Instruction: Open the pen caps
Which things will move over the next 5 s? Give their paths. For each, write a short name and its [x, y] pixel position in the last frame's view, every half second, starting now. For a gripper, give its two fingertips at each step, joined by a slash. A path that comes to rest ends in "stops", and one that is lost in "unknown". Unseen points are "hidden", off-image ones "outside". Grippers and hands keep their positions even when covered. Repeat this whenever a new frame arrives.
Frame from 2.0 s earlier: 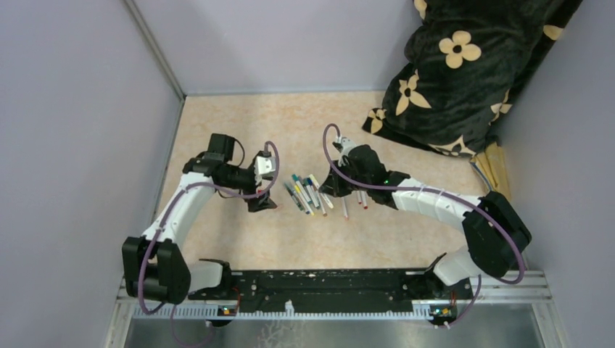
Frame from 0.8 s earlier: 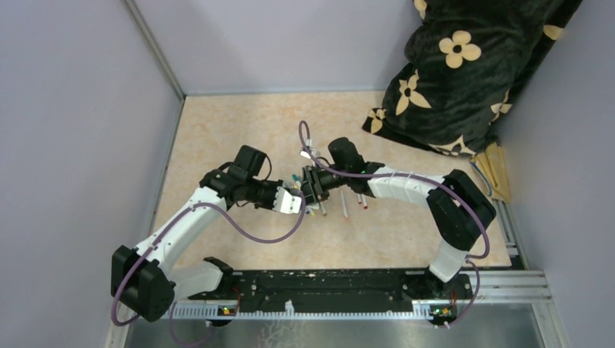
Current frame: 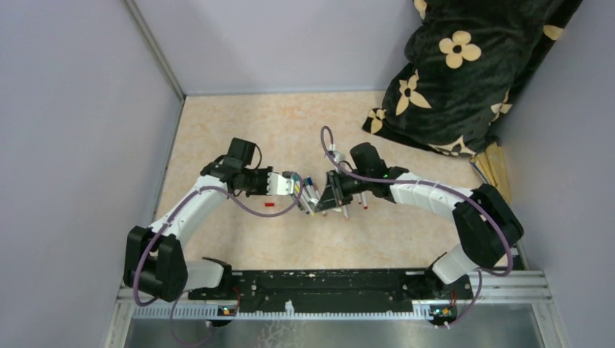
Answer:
white pen with pale yellow tip: [321, 203] [349, 198] [373, 197] [376, 202] stops
white pen with brown tip: [320, 202] [320, 202] [320, 202] [320, 202] [320, 202] [320, 202] [320, 202] [321, 198] [317, 197] [307, 209] [304, 210]
robot's left gripper: [270, 184]/[270, 187] [264, 190]/[264, 192] [266, 201]/[266, 203] [264, 200]/[266, 208] [254, 163]/[261, 182] [237, 153]/[251, 173] [237, 151]/[252, 171] [238, 153]/[253, 173] [269, 180]/[274, 204] [286, 184]/[284, 211] [286, 200]/[285, 209]
robot's right gripper: [316, 210]/[317, 209] [337, 199]/[338, 199] [369, 192]/[372, 192] [367, 197]/[375, 197] [352, 173]/[362, 172] [316, 197]/[321, 195] [318, 198]/[321, 196] [318, 199]/[319, 198] [317, 184]/[317, 184] [301, 209]/[301, 209] [295, 210]/[295, 210]

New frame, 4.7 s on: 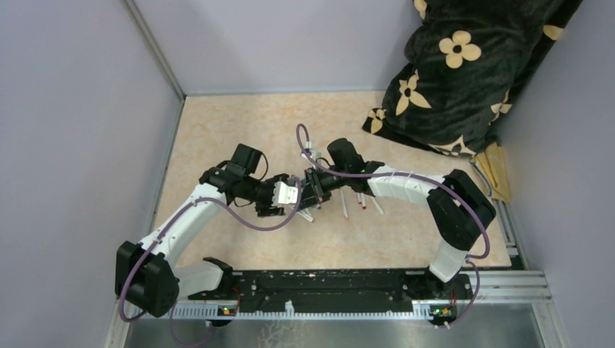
white pen with brown tip: [303, 213] [306, 208] [306, 208] [308, 207] [319, 202] [336, 207] [342, 203] [348, 198] stops
robot's left gripper: [288, 194]/[285, 214] [285, 204]/[284, 208] [285, 204]/[284, 208] [286, 202]/[285, 206] [294, 188]/[293, 192] [261, 179]/[261, 183] [269, 189]/[269, 192] [268, 183]/[271, 195] [263, 163]/[269, 179] [237, 135]/[253, 159] [235, 137]/[251, 160]
robot's right gripper: [296, 209]/[296, 209] [292, 208]/[294, 207] [291, 209]/[292, 209] [295, 210]/[296, 210] [308, 198]/[309, 198] [331, 200]/[332, 200] [352, 188]/[353, 188] [347, 190]/[348, 190] [347, 188]/[354, 187] [313, 178]/[318, 176] [313, 189]/[317, 187]

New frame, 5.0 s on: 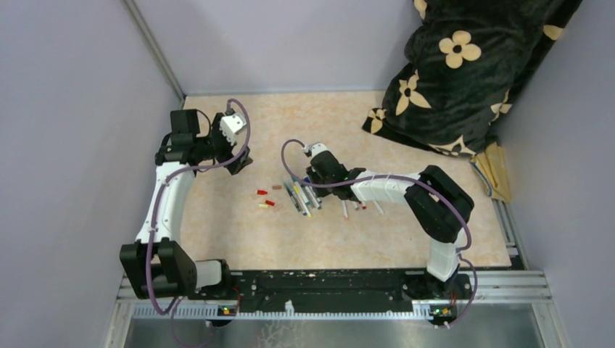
white pen with blue tip: [314, 192] [314, 192] [323, 189] [309, 211] [304, 215] [302, 213] [307, 212] [326, 212] [347, 197] stops
blue pen cap: [307, 181] [307, 181] [315, 178] [298, 201] hidden hidden hidden hidden hidden [273, 197] [273, 197]
robot's left gripper: [235, 138]/[251, 160] [237, 139]/[253, 161] [261, 166]/[267, 193] [287, 185]/[284, 213] [290, 197]/[286, 213] [286, 207]/[285, 210] [286, 201]/[285, 204] [264, 184]/[263, 187] [266, 188]/[266, 191] [267, 184]/[269, 198] [261, 156]/[268, 179]
robot's right gripper: [313, 189]/[316, 187] [313, 190]/[314, 189] [322, 189]/[322, 189] [306, 209]/[306, 209] [299, 214]/[299, 214] [294, 215]/[296, 215] [295, 216]/[295, 216] [320, 220]/[320, 220] [340, 197]/[341, 197] [342, 196]/[345, 196] [345, 193]/[350, 192]

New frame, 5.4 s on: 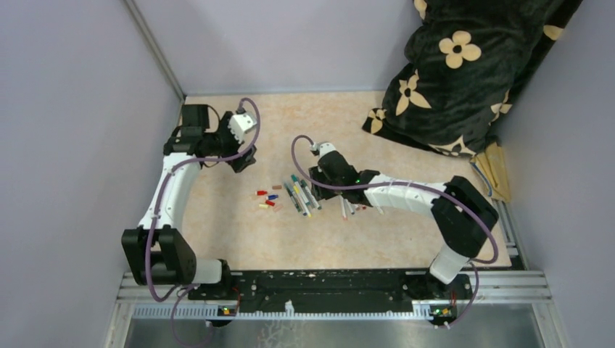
white pen with dark green tip: [311, 196] [313, 196] [316, 195] [312, 205] [304, 211] [304, 208] [304, 206] [311, 204] [331, 205] [360, 196] [367, 200]
dark green pen cap: [304, 183] [305, 182] [307, 182] [300, 196] hidden hidden hidden hidden hidden hidden hidden
robot's left gripper: [239, 137]/[254, 160] [227, 134]/[245, 154] [248, 159]/[257, 182] [279, 181]/[279, 208] [286, 187]/[282, 210] [285, 205]/[284, 208] [286, 201]/[285, 205] [291, 194]/[291, 197] [260, 182]/[259, 185] [258, 181]/[259, 184] [260, 180]/[263, 190]
robot's right gripper: [312, 191]/[320, 188] [310, 196]/[314, 194] [317, 197]/[317, 197] [309, 203]/[309, 203] [299, 208]/[299, 208] [296, 207]/[297, 206] [289, 211]/[291, 210] [298, 205]/[299, 205] [324, 209]/[324, 209] [359, 192]/[360, 192] [361, 192]/[365, 191]

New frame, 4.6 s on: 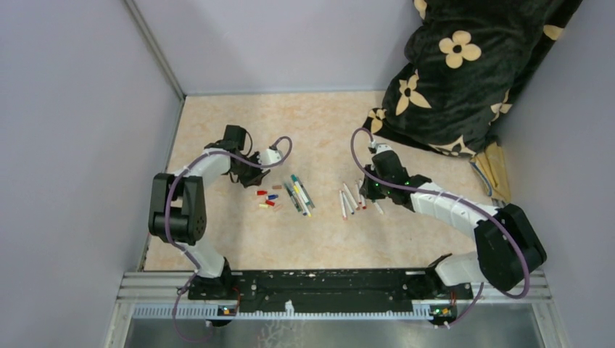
grey pen: [307, 195] [307, 195] [307, 195] [307, 195] [307, 195] [307, 193] [317, 187] [309, 200] [303, 209] stops
grey pen cap: [301, 184] [301, 184] [301, 184] [301, 184] [301, 183] [302, 182] [307, 175] [299, 190] [293, 201] hidden hidden
robot's left gripper: [259, 181]/[260, 184] [260, 180]/[264, 191] [254, 145]/[264, 168] [224, 130]/[243, 151] [231, 136]/[248, 157] [237, 149]/[252, 170] [251, 174]/[259, 196] [278, 178]/[276, 207] [286, 193]/[282, 212] [282, 204]/[281, 205] [281, 200]/[281, 201]
robot's right gripper: [362, 191]/[363, 191] [361, 193]/[366, 193] [355, 186]/[365, 185] [312, 192]/[316, 190] [309, 199]/[313, 197] [312, 194]/[312, 194] [318, 192]/[318, 192] [307, 206]/[307, 206] [300, 210]/[300, 210] [298, 210]/[299, 210] [292, 217]/[292, 217]

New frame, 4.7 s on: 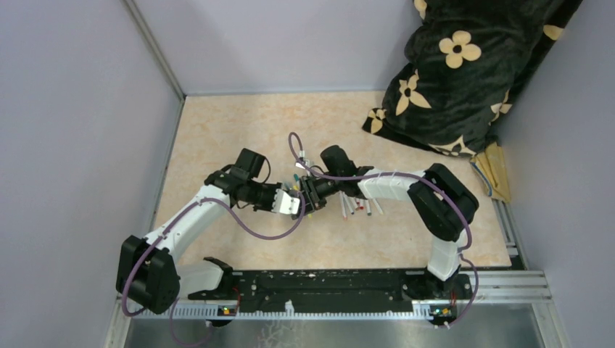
grey pen: [299, 208] [311, 207] [323, 205] [334, 200] stops
robot's left gripper: [282, 202]/[282, 204] [283, 195]/[283, 196] [260, 188]/[260, 190] [264, 208]/[264, 209] [266, 207]/[265, 218] [267, 195]/[268, 207] [261, 178]/[264, 192] [232, 152]/[247, 176] [215, 140]/[235, 159] [220, 147]/[239, 165] [225, 153]/[243, 172]
robot's right gripper: [292, 218]/[294, 218] [295, 213]/[296, 213] [321, 218]/[321, 217] [330, 207]/[331, 207] [329, 202]/[330, 202] [328, 201]/[333, 200] [332, 197]/[338, 196] [319, 179]/[342, 177] [315, 180]/[337, 178] [297, 193]/[302, 190] [300, 193]/[304, 191]

